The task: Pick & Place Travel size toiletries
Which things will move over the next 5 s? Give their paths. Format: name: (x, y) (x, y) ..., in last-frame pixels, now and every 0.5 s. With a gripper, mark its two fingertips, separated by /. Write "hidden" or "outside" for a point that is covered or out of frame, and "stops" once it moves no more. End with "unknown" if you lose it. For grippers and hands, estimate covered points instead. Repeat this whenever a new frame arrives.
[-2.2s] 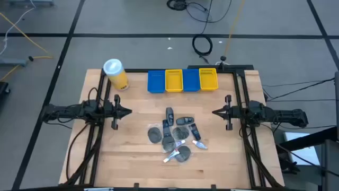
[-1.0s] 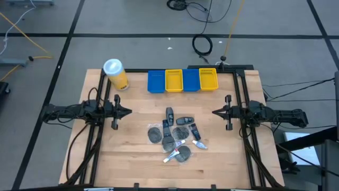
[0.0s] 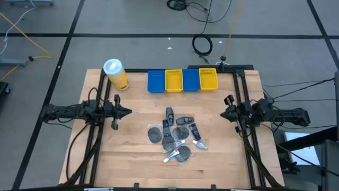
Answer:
gray bottle: (185, 121) (185, 121) (185, 120) (185, 120) (189, 101) (196, 84) (205, 79) stops
robot's right gripper: (220, 116)/(220, 116) (200, 116)/(199, 116) (184, 122)/(182, 113) (183, 121)/(182, 111) (182, 112)/(183, 106) (198, 75)/(203, 72) (204, 76)/(210, 75) (202, 77)/(208, 76) (193, 80)/(200, 75) (187, 117)/(190, 109) (196, 133)/(198, 125)

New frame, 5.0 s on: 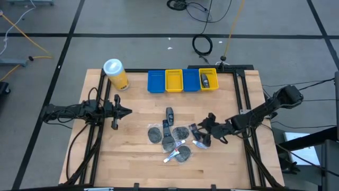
small black tube: (195, 132) (192, 127) (188, 123) (185, 118) (189, 81) stops
robot's left gripper: (132, 111)/(132, 112) (132, 111)/(132, 112) (132, 111)/(132, 112) (132, 111)/(132, 112) (132, 111)/(132, 112) (132, 111)/(132, 112) (132, 111)/(132, 112) (132, 111)/(132, 112) (132, 111)/(132, 112) (123, 106)/(122, 106) (141, 110)/(141, 111)
robot's right gripper: (196, 133)/(198, 125) (194, 136)/(197, 127) (195, 133)/(196, 127) (186, 120)/(187, 116) (191, 79)/(195, 78) (187, 79)/(190, 78) (187, 80)/(191, 79) (184, 79)/(189, 76) (187, 118)/(189, 112) (193, 124)/(195, 118) (192, 120)/(194, 114)

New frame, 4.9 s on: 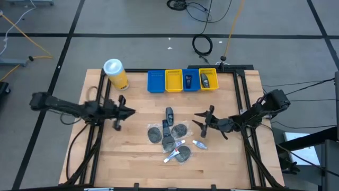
gray disc in clear wrapper: (155, 135) (155, 135) (155, 134) (157, 127) (160, 114) (160, 103) (160, 93) (159, 83) (158, 80) stops
robot's left gripper: (137, 111)/(137, 112) (152, 119)/(153, 121) (157, 122)/(158, 129) (157, 127)/(157, 127) (159, 112)/(159, 112) (158, 76)/(158, 76) (160, 76)/(160, 76) (160, 75)/(160, 79) (156, 76)/(158, 82) (156, 76)/(158, 78) (157, 74)/(157, 74)

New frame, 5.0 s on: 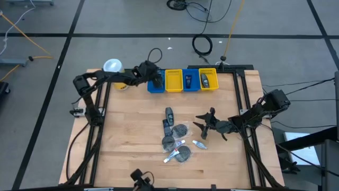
small toothpaste tube: (200, 144) (200, 144) (200, 144) (200, 144) (200, 144) (200, 144) (200, 144) (199, 144) (193, 127) (182, 99) (175, 82)
robot's left gripper: (157, 74)/(157, 74) (156, 80)/(156, 80) (157, 76)/(157, 76) (161, 86)/(162, 86) (165, 117)/(165, 118) (163, 122)/(163, 122) (163, 119)/(163, 120) stops
robot's right gripper: (193, 122)/(195, 117) (193, 122)/(195, 117) (193, 122)/(195, 117) (193, 122)/(195, 117) (192, 124)/(194, 119) (186, 127)/(187, 122) (190, 148)/(190, 138) (203, 149)/(205, 140) (194, 140)/(194, 137) (178, 99)/(179, 98) (172, 80)/(173, 80)

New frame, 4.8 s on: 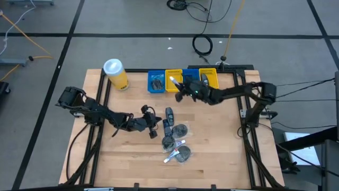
gray bottle: (169, 116) (169, 116) (169, 116) (169, 116) (169, 116) (169, 116) (172, 117) (174, 117) (180, 111) (193, 97) (205, 83)
robot's left gripper: (162, 118)/(162, 119) (162, 118)/(162, 119) (162, 118)/(162, 119) (162, 119)/(162, 119) (161, 120)/(162, 121) (161, 115)/(162, 116) (165, 114)/(165, 115) (172, 121)/(173, 122) (168, 120)/(169, 120) (160, 114)/(161, 114) (161, 114)/(161, 114)
robot's right gripper: (176, 83)/(177, 83) (171, 78)/(172, 78) (173, 80)/(175, 79) (165, 84)/(168, 81) (175, 115)/(176, 110) (185, 127)/(185, 122) (172, 120)/(176, 110) (171, 117)/(177, 109) (173, 116)/(176, 110) (186, 96)/(190, 91) (205, 74)/(211, 72)

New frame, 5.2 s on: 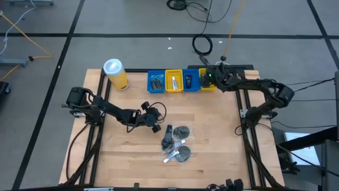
robot's left gripper: (161, 114)/(161, 114) (161, 114)/(161, 114) (161, 114)/(161, 114) (161, 115)/(161, 115) (161, 115)/(162, 115) (162, 114)/(162, 115) (163, 115)/(164, 116) (171, 123)/(171, 123) (178, 119)/(178, 128) (186, 130)/(185, 139) (184, 134)/(184, 134)
robot's right gripper: (207, 75)/(213, 73) (208, 76)/(214, 75) (203, 74)/(210, 72) (184, 102)/(188, 96) (190, 120)/(193, 115) (191, 121)/(193, 116) (185, 129)/(185, 125) (184, 126)/(184, 126) (186, 124)/(186, 124) stops

